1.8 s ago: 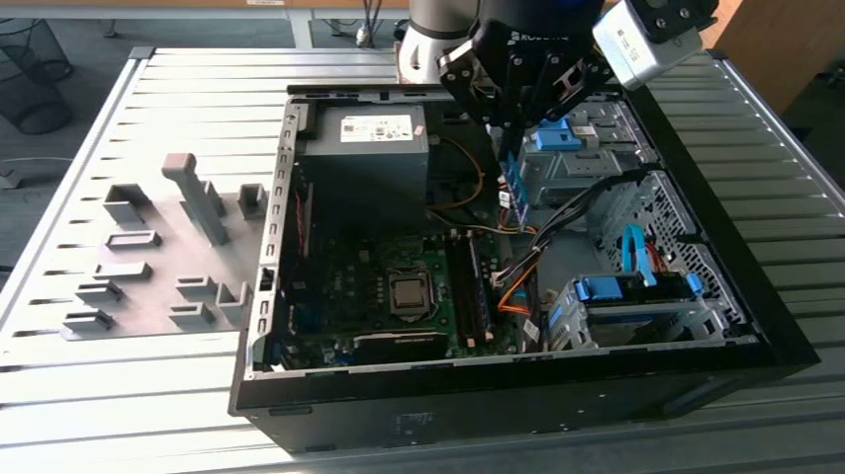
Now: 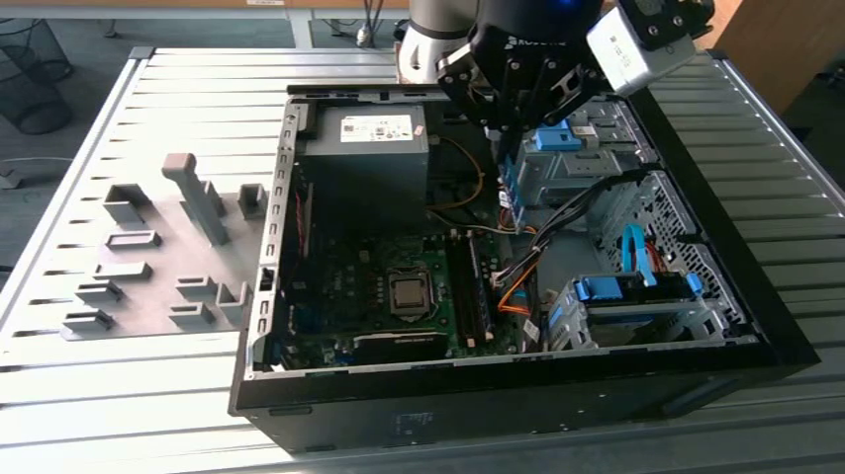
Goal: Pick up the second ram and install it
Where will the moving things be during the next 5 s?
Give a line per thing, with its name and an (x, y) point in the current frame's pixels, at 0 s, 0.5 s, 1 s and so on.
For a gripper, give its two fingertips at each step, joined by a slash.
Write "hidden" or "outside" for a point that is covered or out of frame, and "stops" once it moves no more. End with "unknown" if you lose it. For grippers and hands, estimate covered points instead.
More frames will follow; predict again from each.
blue RAM stick: (511, 191) (508, 195) (505, 198) (502, 202) (498, 206) (496, 211) (494, 217) (493, 223) (491, 227) (490, 231) (489, 237)
gripper: (506, 169)/(501, 169) (505, 169)/(501, 169) (505, 169)/(501, 170) (500, 175)/(496, 175) (493, 182)/(489, 182) (490, 189)/(485, 190) (488, 196)/(484, 196) (485, 202)/(481, 203) (485, 203)/(481, 203) (485, 206)/(481, 207) (484, 212)/(480, 212)

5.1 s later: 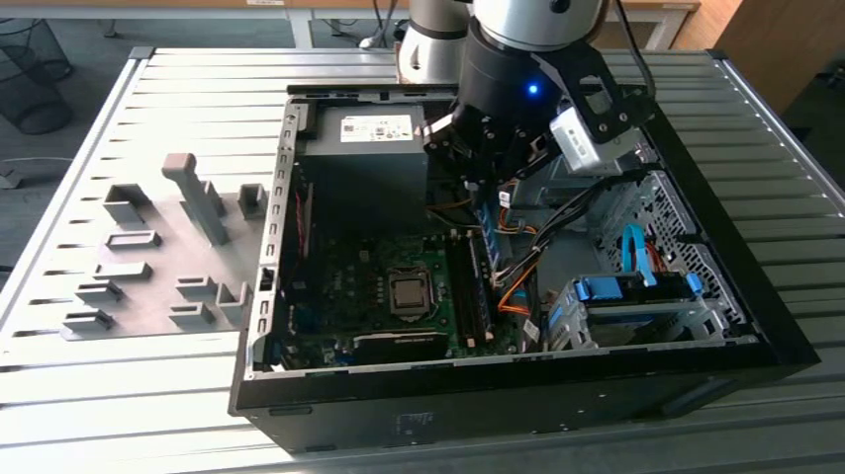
blue RAM stick: (488, 238) (487, 243) (485, 247) (483, 252) (481, 257) (480, 262) (479, 265) (479, 268) (477, 273) (474, 276) (471, 281)
gripper: (484, 213)/(480, 214) (482, 219)/(478, 219) (482, 225)/(478, 225) (480, 229)/(477, 229) (479, 234)/(475, 234) (478, 239)/(474, 240) (477, 245)/(473, 245) (476, 246)/(472, 246) (473, 252)/(470, 252) (470, 257)/(467, 257) (467, 262)/(464, 262)

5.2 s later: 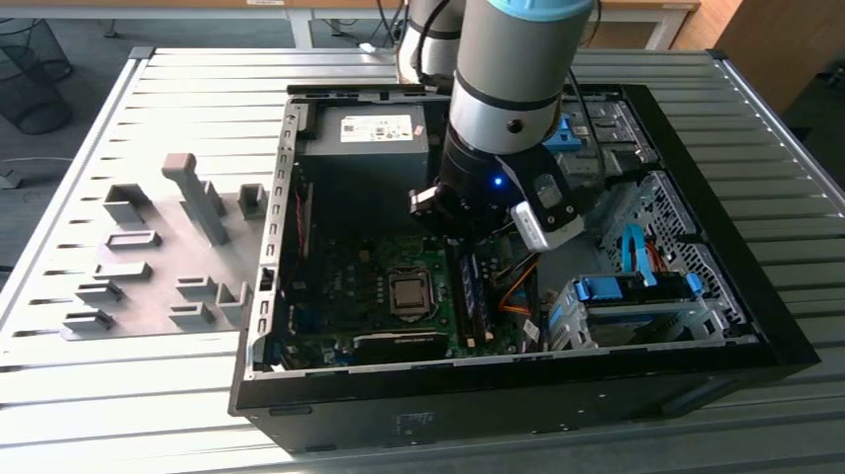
gripper: (467, 263)/(463, 263) (467, 264)/(463, 264) (467, 266)/(464, 266) (466, 270)/(463, 270) (466, 273)/(462, 273) (466, 276)/(463, 276) stops

